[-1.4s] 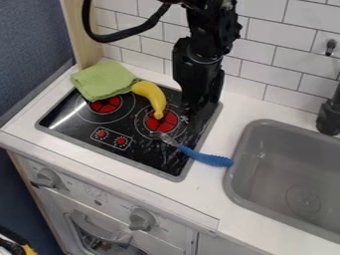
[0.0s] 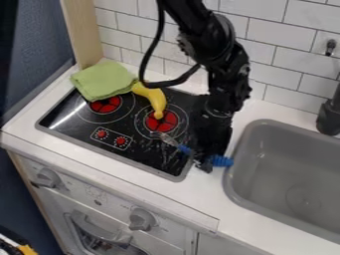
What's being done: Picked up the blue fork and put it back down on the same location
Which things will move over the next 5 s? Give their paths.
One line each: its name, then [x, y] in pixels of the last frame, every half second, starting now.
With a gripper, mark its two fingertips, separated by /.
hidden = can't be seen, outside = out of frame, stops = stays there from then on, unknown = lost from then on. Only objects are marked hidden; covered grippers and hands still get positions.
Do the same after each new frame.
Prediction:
blue-handled fork: [192, 152] [199, 144] [212, 113] [210, 112] [191, 113] [172, 114] [157, 120] [143, 127] [141, 131] [157, 129] [172, 133]
yellow banana: [152, 96] [152, 96] [152, 96] [151, 96] [145, 98] [139, 100] [126, 110] [111, 121] [101, 129] [99, 132] [98, 134]
black robot gripper: [205, 171]/[217, 151] [211, 165]/[216, 154] [220, 136]/[225, 126] [216, 134]/[222, 123] [197, 134]/[203, 123] [179, 134]/[184, 123] [165, 141]/[170, 130] [152, 150]/[158, 138] [150, 154]/[156, 142] [165, 152]/[171, 140] [179, 155]/[186, 144]

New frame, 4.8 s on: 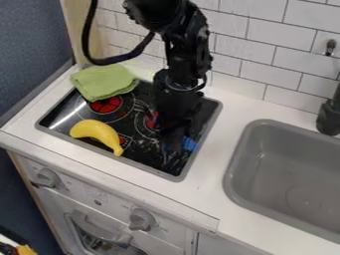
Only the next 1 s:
blue-handled fork: [166, 128] [178, 140] [174, 147]
black robot gripper: [174, 151]/[180, 139] [186, 162]/[193, 151] [183, 168]/[199, 152]

